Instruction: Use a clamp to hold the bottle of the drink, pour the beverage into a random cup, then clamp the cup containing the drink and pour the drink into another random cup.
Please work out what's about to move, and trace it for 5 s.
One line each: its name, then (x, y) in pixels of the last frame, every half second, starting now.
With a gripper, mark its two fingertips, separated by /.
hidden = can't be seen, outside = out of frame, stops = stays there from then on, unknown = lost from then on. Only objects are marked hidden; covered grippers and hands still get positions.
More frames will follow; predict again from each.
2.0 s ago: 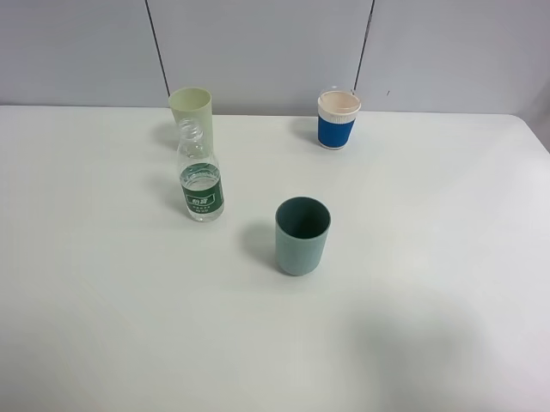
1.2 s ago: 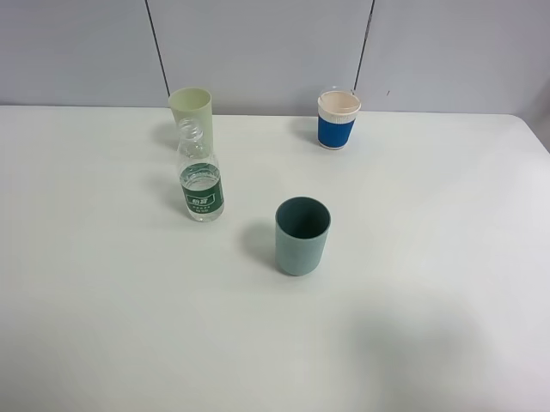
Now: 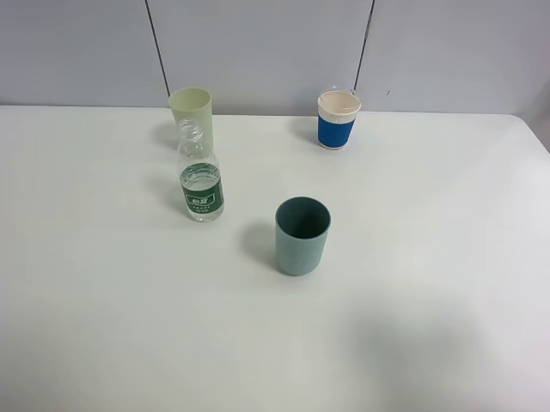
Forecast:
black robot gripper: outside outside outside outside (24, 210)/(0, 176) (58, 232)/(16, 192) (112, 256)/(52, 211) (149, 251)/(95, 208) (176, 239)/(125, 199) (182, 244)/(131, 204) (199, 223)/(147, 189)

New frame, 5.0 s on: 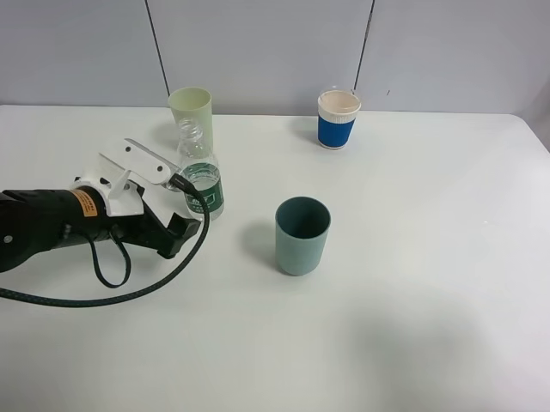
clear bottle with green label: (199, 174) (199, 174) (199, 174) (200, 174) (201, 174) (206, 174) (207, 175) (209, 175) (211, 172) (215, 150) (218, 144)
black robot gripper: (199, 223)/(147, 189) (215, 213)/(163, 182) (226, 205)/(173, 178) (236, 193)/(182, 169) (235, 189)/(188, 170) (230, 188)/(192, 171) (226, 191)/(192, 169) (222, 195)/(191, 167) (218, 194)/(191, 160) (211, 174)/(194, 129) (207, 165)/(200, 114)

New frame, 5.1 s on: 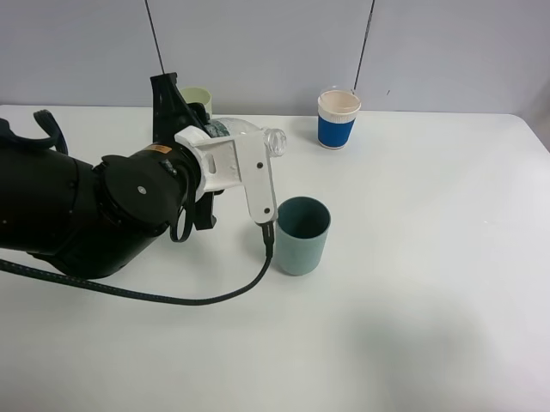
clear bottle with green label: (218, 143) (224, 154) (230, 163) (235, 158) (241, 155) (241, 148) (239, 142) (237, 137) (233, 133) (232, 130) (235, 127)
black robot gripper: (206, 164)/(201, 112) (211, 172)/(210, 123) (217, 180)/(219, 134) (221, 175)/(227, 127) (223, 172)/(236, 127) (222, 164)/(240, 122) (219, 157)/(241, 117) (216, 152)/(239, 113) (212, 147)/(236, 109) (210, 144)/(237, 107) (212, 142)/(241, 106)

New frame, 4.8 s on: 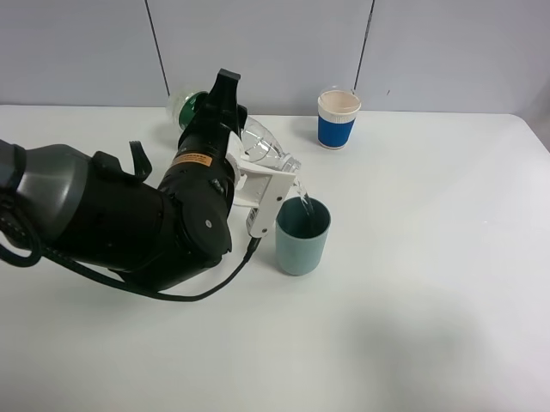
clear bottle with green label: (232, 129) (239, 125) (246, 123) (250, 122) (255, 121) (250, 120) (242, 120) (234, 119) (208, 114) (174, 107) (139, 100)
black robot gripper: (210, 143)/(238, 106) (215, 140)/(245, 105) (221, 135)/(253, 103) (225, 132)/(260, 103) (229, 130)/(266, 103) (226, 131)/(259, 98) (221, 133)/(247, 93) (216, 134)/(236, 87) (206, 134)/(204, 92) (193, 134)/(165, 103) (175, 127)/(130, 106)

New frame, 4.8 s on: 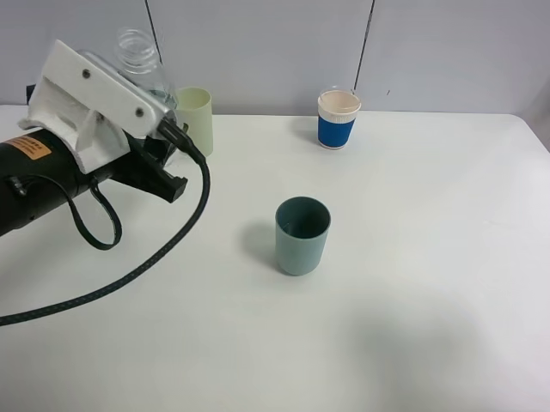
clear bottle with green label: (151, 103) (113, 94) (88, 109) (116, 145) (122, 161) (127, 168) (125, 171) stops
black robot gripper: (184, 133)/(137, 110) (157, 115)/(115, 97) (128, 127)/(88, 112) (150, 159)/(109, 144) (152, 176)/(112, 161) (155, 184)/(114, 167) (160, 185)/(110, 167) (166, 187)/(106, 166) (138, 176)/(73, 156) (114, 167)/(47, 148) outside

